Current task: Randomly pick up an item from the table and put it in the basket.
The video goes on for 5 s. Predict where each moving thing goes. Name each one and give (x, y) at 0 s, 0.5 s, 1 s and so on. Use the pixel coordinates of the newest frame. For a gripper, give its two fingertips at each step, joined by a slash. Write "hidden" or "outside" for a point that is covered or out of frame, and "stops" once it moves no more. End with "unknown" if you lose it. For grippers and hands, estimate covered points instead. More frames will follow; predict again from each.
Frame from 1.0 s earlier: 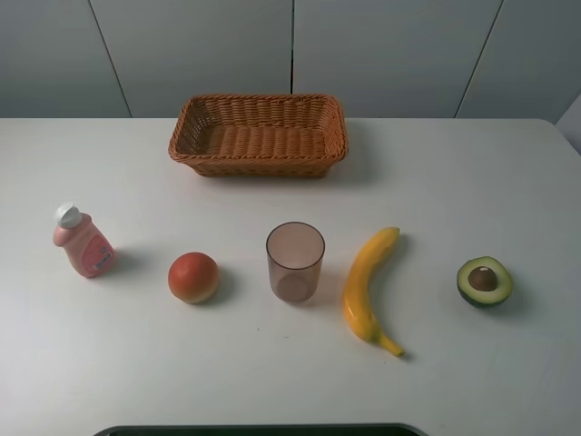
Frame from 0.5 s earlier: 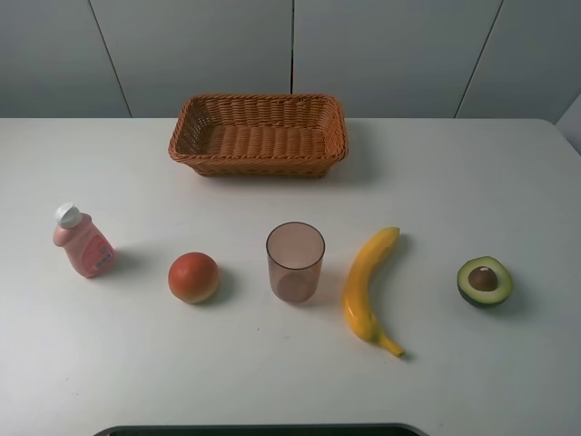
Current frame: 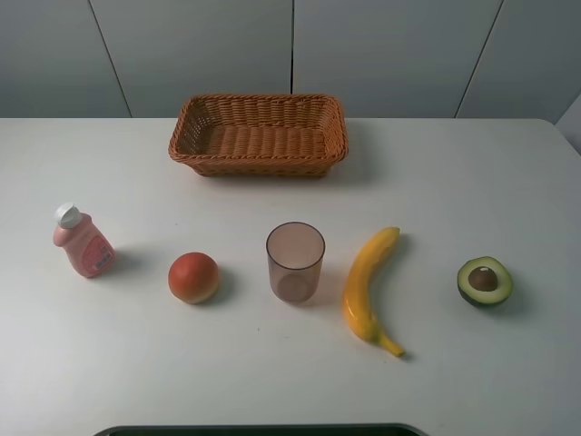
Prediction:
halved avocado: (485, 282) (485, 282) (485, 282) (485, 282) (485, 282) (485, 282) (485, 282) (484, 279) (483, 272) (481, 266) (450, 228)
black robot gripper: outside outside outside outside outside outside (479, 221)/(557, 218) (457, 253)/(526, 253) (455, 259)/(518, 260) (452, 266)/(510, 267) (422, 236)/(473, 236)

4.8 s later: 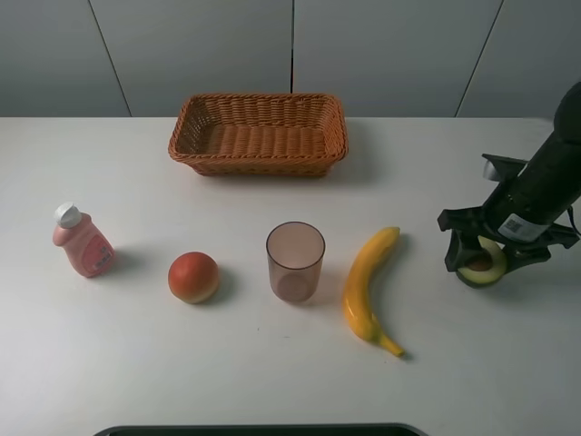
halved avocado: (480, 262) (405, 178) (329, 95) (306, 100) (299, 129) (290, 135) (293, 136) stops
black robot gripper: (450, 270)/(505, 271) (379, 184)/(426, 183) (308, 99)/(347, 95) (286, 104)/(324, 100) (279, 129)/(320, 124) (274, 110)/(327, 102) outside outside outside outside outside

